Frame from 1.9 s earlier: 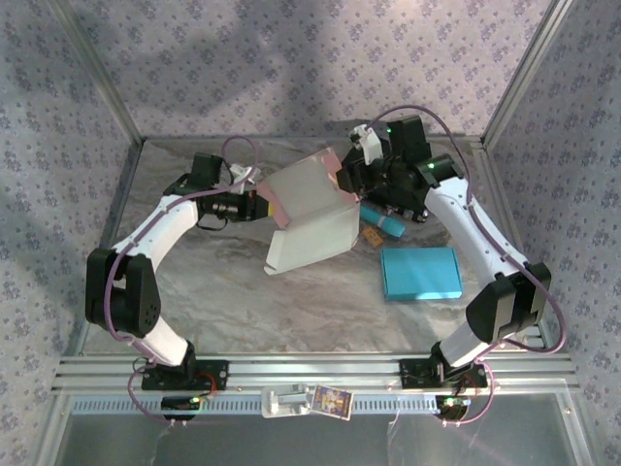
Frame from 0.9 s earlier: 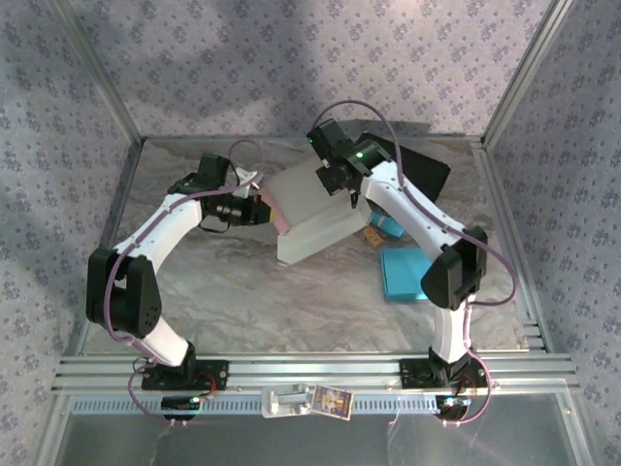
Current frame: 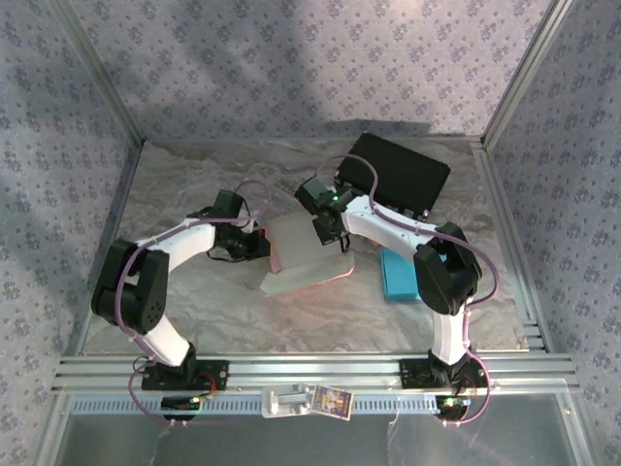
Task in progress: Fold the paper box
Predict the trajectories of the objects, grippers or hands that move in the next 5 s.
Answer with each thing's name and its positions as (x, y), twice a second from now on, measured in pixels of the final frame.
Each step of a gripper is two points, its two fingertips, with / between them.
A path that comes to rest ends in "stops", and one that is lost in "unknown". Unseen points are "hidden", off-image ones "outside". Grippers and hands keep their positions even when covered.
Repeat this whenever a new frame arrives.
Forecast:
pink paper box: (305, 251) (304, 254) (303, 260) (303, 266) (307, 265) (315, 258) (315, 261) (316, 265) (314, 266) stops
robot's right gripper: (338, 229)/(339, 229) (337, 234)/(337, 233) (339, 234)/(339, 234) (336, 237)/(337, 237) (343, 235)/(343, 235) (346, 230)/(346, 230) (342, 231)/(350, 230) (340, 240)/(354, 238) (348, 239)/(348, 239) stops

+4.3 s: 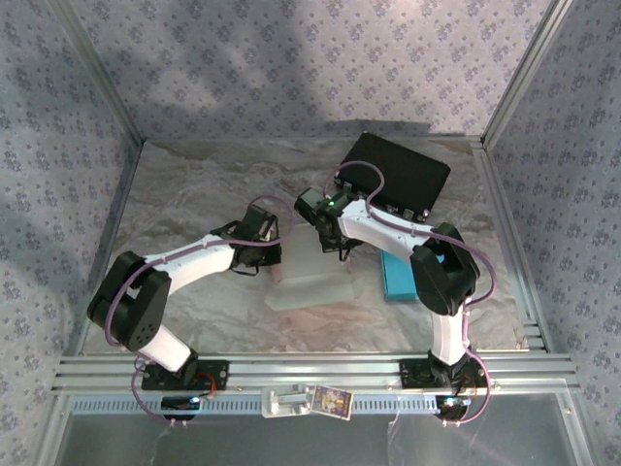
pink paper box: (310, 268) (311, 268) (312, 268) (312, 268) (311, 267) (310, 266) (310, 254) (298, 248) (286, 249) stops
robot's left gripper: (273, 255)/(276, 255) (275, 256)/(276, 256) (272, 256)/(273, 256) (266, 255)/(280, 254) (269, 255)/(282, 254) (271, 257)/(276, 257) (247, 224)/(262, 221) (222, 260)/(232, 254) (237, 267)/(245, 261) (236, 264)/(244, 258) (241, 260)/(248, 253)
robot's right gripper: (347, 241)/(347, 241) (348, 240)/(348, 240) (346, 240)/(346, 240) (349, 242)/(349, 242) (348, 242)/(349, 242) (348, 244)/(349, 244) (354, 252)/(355, 252) (337, 263)/(337, 263) (310, 268)/(321, 281) (339, 221)/(340, 222) (323, 228)/(325, 228)

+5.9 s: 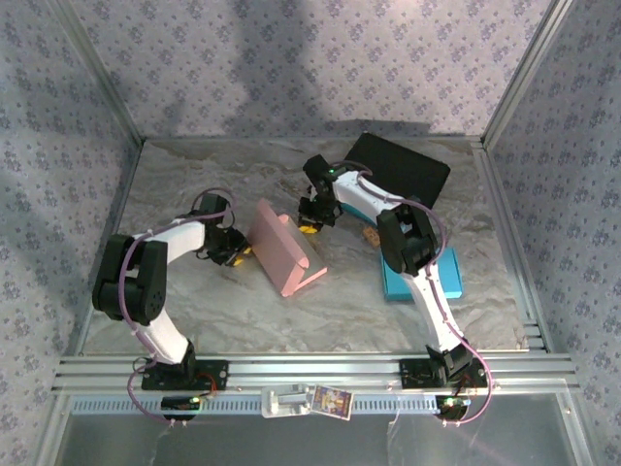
pink paper box: (284, 250) (279, 250) (277, 244) (275, 243) (268, 238) (262, 233) (262, 233) (262, 233) (262, 232) (264, 229) (268, 222)
robot's left gripper: (243, 258)/(248, 252) (247, 251)/(250, 244) (254, 229)/(256, 223) (264, 210)/(267, 205) (303, 200)/(306, 196) (269, 179)/(276, 171) (210, 189)/(224, 182) (206, 242)/(224, 237) (209, 231)/(223, 228) (215, 226)/(223, 224) (220, 220)/(220, 220)
robot's right gripper: (302, 230)/(305, 231) (301, 236)/(304, 237) (320, 225)/(322, 226) (312, 242)/(313, 243) (287, 262)/(289, 263) (296, 252)/(307, 254) (304, 191)/(320, 185) (295, 201)/(309, 193) (290, 194)/(299, 188) (291, 194)/(294, 192) (293, 192)/(293, 192)

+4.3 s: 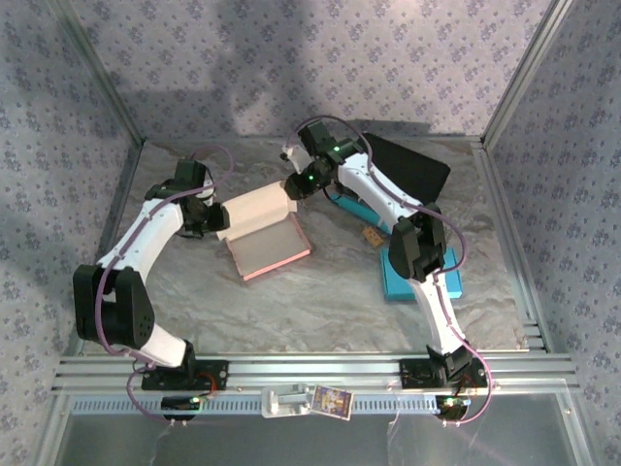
pink paper box: (263, 231) (266, 225) (270, 219) (273, 214) (276, 216) (280, 219) (285, 224) (293, 233) (295, 243) (288, 256) (288, 254)
robot's left gripper: (213, 226)/(224, 224) (219, 224)/(220, 223) (224, 211)/(224, 211) (237, 198)/(237, 198) (242, 210)/(242, 210) (244, 220)/(244, 220) (247, 224)/(247, 224) (254, 236)/(254, 236) (256, 246)/(259, 245) (249, 277)/(259, 274) (242, 276)/(255, 271)
robot's right gripper: (290, 194)/(296, 191) (293, 192)/(293, 192) (299, 190)/(299, 190) (307, 186)/(307, 186) (310, 196)/(310, 196) (306, 216)/(325, 220) (314, 206)/(330, 217) (321, 176)/(330, 186) (316, 216)/(328, 223) (315, 238)/(327, 242) (318, 237)/(330, 240)

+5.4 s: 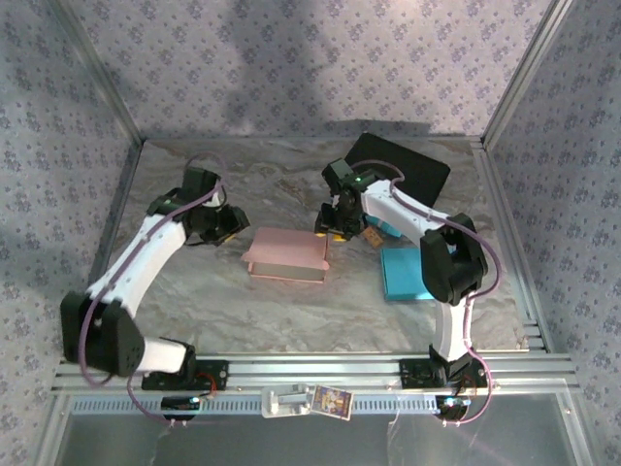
pink paper box: (288, 254) (284, 255) (284, 257) (284, 258) (287, 256) (289, 253) (292, 250) (289, 246) (285, 238) (288, 240) (294, 243)
robot's left gripper: (234, 235)/(246, 227) (246, 251)/(254, 247) (248, 262)/(254, 259) (242, 265)/(253, 260) (248, 264)/(255, 261) (252, 260)/(256, 258) (257, 258)/(257, 258) (253, 259)/(253, 259) (250, 259)/(252, 256) (264, 218)/(274, 221) (275, 242)/(285, 260)
robot's right gripper: (321, 234)/(333, 238) (313, 251)/(324, 254) (319, 257)/(326, 259) (317, 258)/(331, 261) (318, 262)/(323, 263) (322, 260)/(323, 260) (327, 248)/(342, 253) (312, 239)/(326, 246) (297, 230)/(304, 236) (302, 223)/(307, 231) (310, 227)/(315, 236)

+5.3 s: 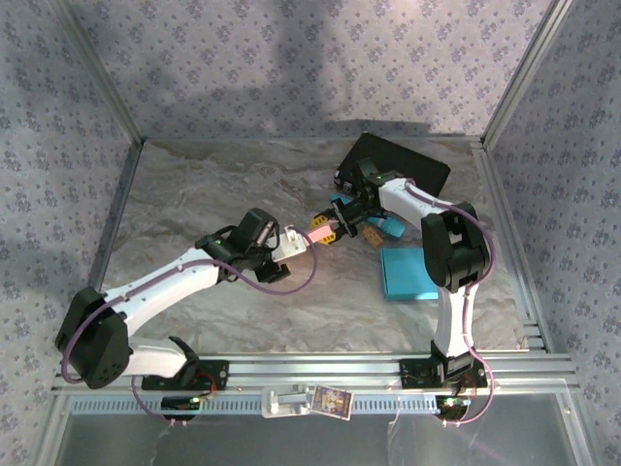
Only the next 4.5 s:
robot's left gripper: (277, 247)/(286, 268) (284, 246)/(289, 261) (290, 250)/(293, 259) (295, 244)/(298, 253) stops
robot's right gripper: (312, 230)/(318, 239) (315, 236)/(325, 253) (320, 227)/(331, 251) (348, 209)/(360, 234) (328, 228)/(342, 242) (326, 235)/(337, 244) (326, 235)/(334, 243) (357, 200)/(371, 203) (346, 224)/(355, 218) (346, 224)/(351, 219)

